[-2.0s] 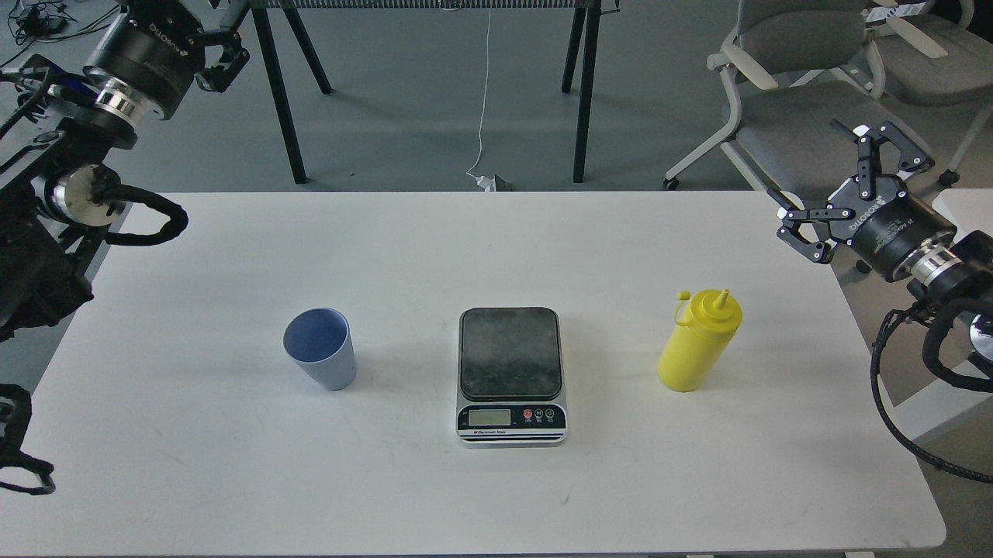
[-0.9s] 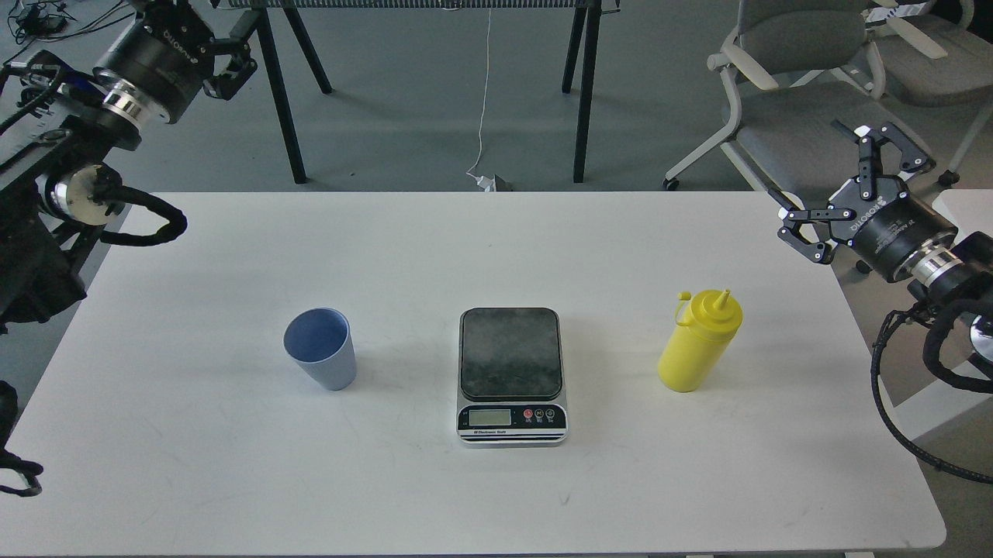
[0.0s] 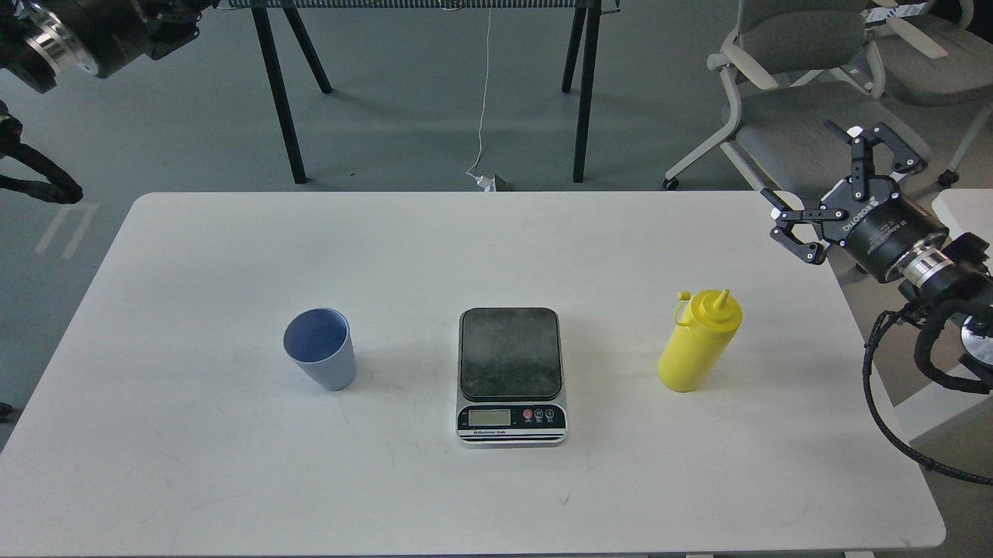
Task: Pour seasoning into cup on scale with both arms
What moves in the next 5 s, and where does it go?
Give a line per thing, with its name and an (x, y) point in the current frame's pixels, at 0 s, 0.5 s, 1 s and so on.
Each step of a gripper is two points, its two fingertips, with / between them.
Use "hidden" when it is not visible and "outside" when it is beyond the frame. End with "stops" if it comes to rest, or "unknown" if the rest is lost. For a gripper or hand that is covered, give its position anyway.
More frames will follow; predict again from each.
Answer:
robot's left gripper: outside (368, 149)/(321, 108) (354, 263)/(322, 208) (351, 312)/(324, 257) (332, 332)/(306, 279) (321, 340)/(295, 290) (328, 340)/(303, 294) (325, 339)/(306, 303) (322, 339)/(309, 314) (318, 330)/(316, 326) (316, 326)/(316, 326)
robot's right gripper: (831, 123)/(771, 185) (832, 120)/(772, 182) (833, 125)/(773, 186) (834, 127)/(774, 187) (837, 132)/(777, 192) (839, 134)/(779, 194) (840, 137)/(780, 196) (840, 140)/(780, 199) (841, 143)/(781, 202) (844, 147)/(783, 205) (844, 153)/(784, 210)

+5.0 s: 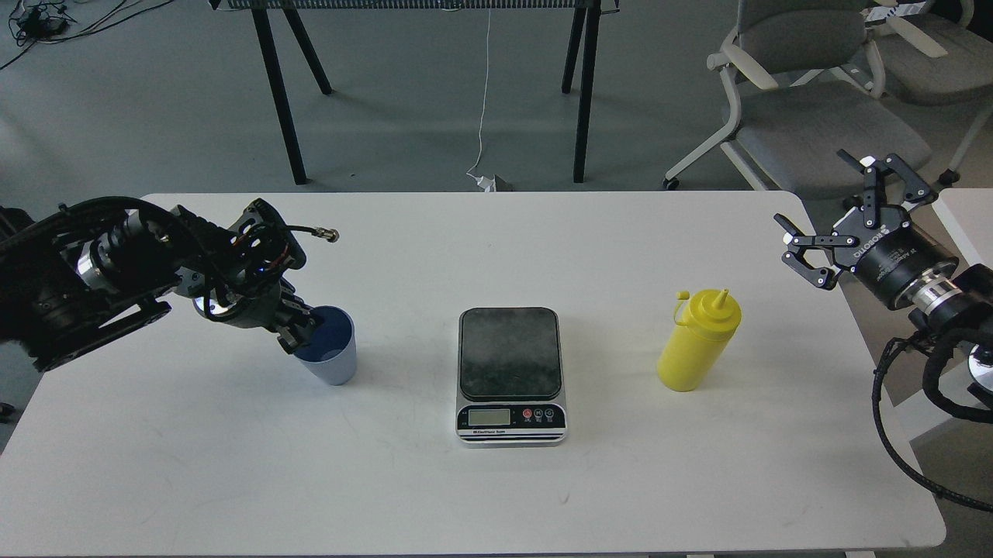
blue cup: (323, 344) (362, 309) (449, 293) (510, 316) (506, 330) (503, 332) (518, 333) stops
robot's left gripper: (316, 325)/(316, 325) (320, 288)/(320, 288) (454, 271)/(454, 271) (522, 301)/(522, 301) (505, 311)/(505, 311) (503, 315)/(502, 310) (512, 328)/(507, 310) (511, 332)/(499, 295) (518, 333)/(501, 284) (558, 288)/(527, 237) (550, 105)/(500, 102)
robot's right gripper: (844, 153)/(784, 210) (841, 153)/(781, 211) (839, 157)/(780, 214) (844, 154)/(785, 212) (846, 151)/(786, 209) (846, 152)/(786, 209) (846, 157)/(786, 214) (845, 159)/(786, 215) (847, 157)/(787, 214) (848, 155)/(788, 212) (863, 112)/(796, 173)

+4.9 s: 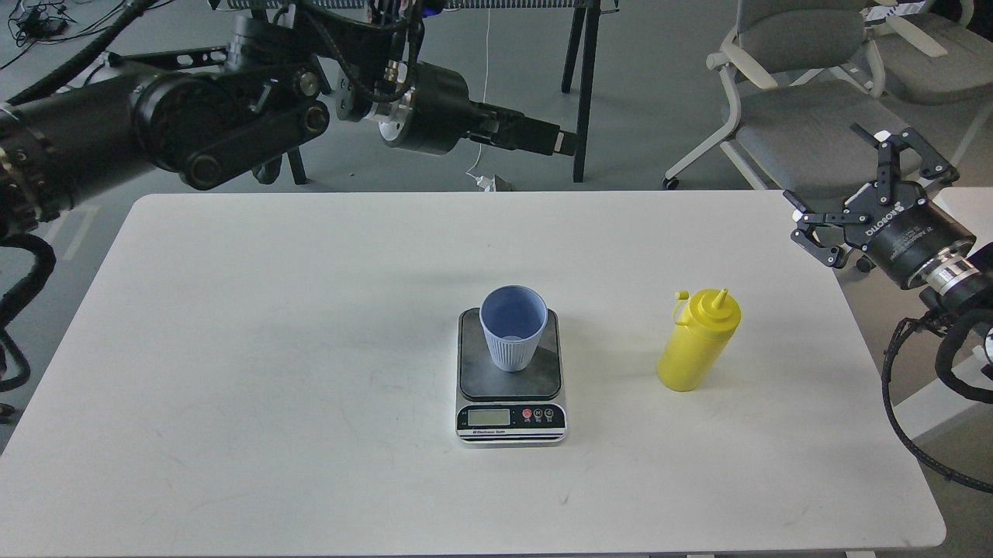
robot's left gripper: (567, 137)/(516, 126) (368, 11)/(331, 42) (341, 70)/(308, 100) (345, 96)/(311, 125) (345, 100)/(312, 129) (344, 116)/(312, 145) (342, 119)/(310, 148) (342, 123)/(310, 152) (343, 124)/(312, 153) (342, 130)/(312, 160) (342, 137)/(311, 167)
robot's right gripper: (859, 123)/(794, 183) outside/(901, 79) (968, 161)/(887, 162) (919, 289)/(846, 290) (866, 340)/(796, 351) (840, 354)/(772, 367) (794, 327)/(729, 344) (774, 344)/(711, 361) (756, 337)/(695, 357) (749, 327)/(688, 346) (732, 322)/(673, 341)

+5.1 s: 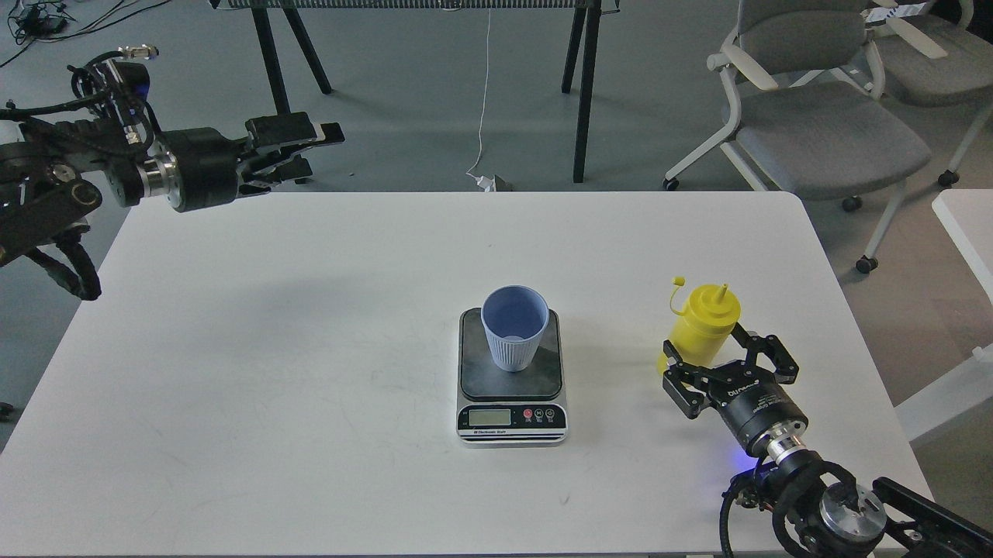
yellow squeeze bottle: (698, 335) (694, 333) (697, 307) (792, 157) (732, 83) (668, 91) (589, 130) (536, 162) (524, 159) (511, 167) (517, 173)
robot's left gripper: (341, 139)/(311, 169) (341, 142)/(311, 172) (342, 145)/(312, 175) (354, 134)/(326, 166) (348, 134)/(323, 168) (359, 143)/(335, 178) (359, 143)/(335, 178) (358, 154)/(334, 188) (360, 158)/(337, 192) (362, 160)/(339, 194) (365, 165)/(341, 200)
robot's right gripper: (731, 321)/(672, 340) (691, 318)/(671, 326) (696, 300)/(685, 305) (797, 115)/(784, 125) (726, 56)/(719, 70) (648, 80)/(649, 93) (550, 133)/(556, 141) (520, 156)/(528, 163) (506, 160)/(515, 165) (495, 167)/(505, 170) (502, 177)/(513, 180)

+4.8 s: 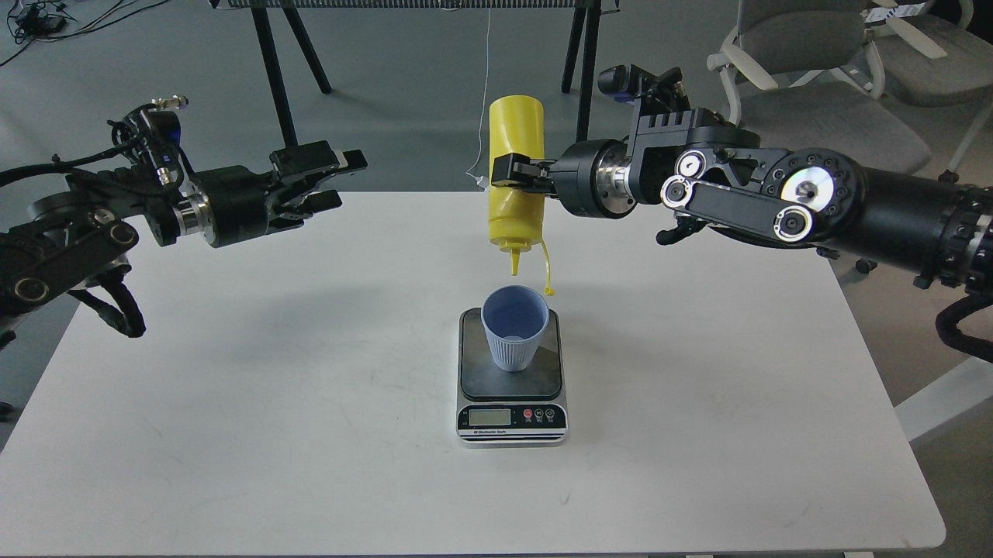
yellow squeeze bottle: (517, 175) (518, 169) (673, 43) (817, 78) (816, 207) (755, 297) (736, 319) (728, 333) (734, 338) (735, 347) (734, 350)
robot's left gripper: (365, 163)/(341, 198) (365, 167)/(341, 201) (361, 170)/(337, 203) (348, 182)/(323, 216) (342, 197)/(317, 230) (341, 204)/(316, 236) (333, 206)/(309, 238) (330, 209)/(305, 242) stops
robot's right gripper: (501, 176)/(511, 180) (506, 149)/(515, 154) outside (851, 59)/(837, 68) (818, 215)/(805, 219) (750, 295)/(738, 298) (740, 317)/(729, 321) (733, 317)/(711, 325) (759, 318)/(699, 337) (760, 341)/(699, 361) (792, 371)/(730, 393)

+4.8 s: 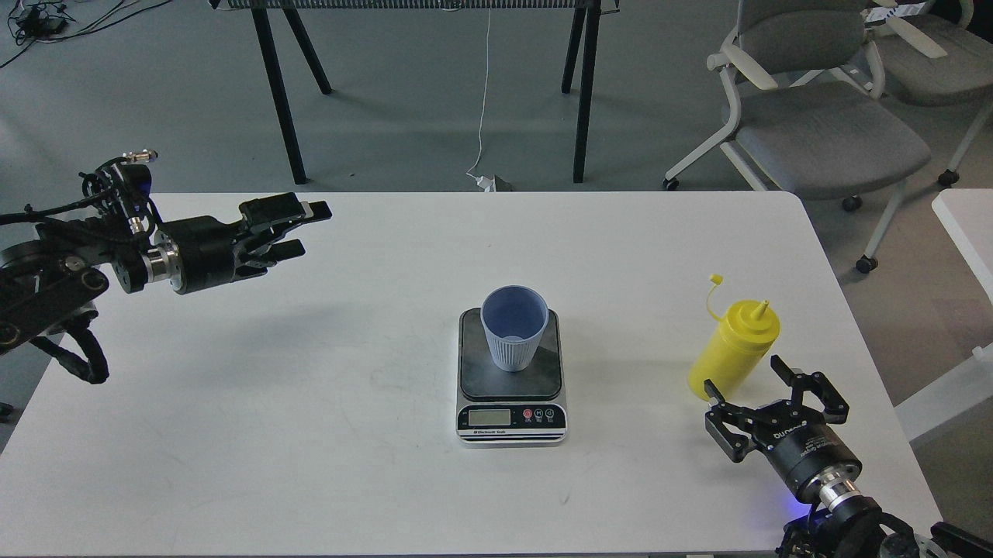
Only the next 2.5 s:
robot's left gripper: (330, 214)/(305, 247) (330, 216)/(305, 249) (331, 213)/(306, 246) (341, 200)/(318, 235) (333, 154)/(317, 195) (297, 76)/(298, 129)
robot's right gripper: (774, 358)/(713, 379) (827, 416)/(764, 441) (953, 353)/(882, 392) outside/(914, 148) (916, 36)/(838, 104) (855, 54)/(789, 115)

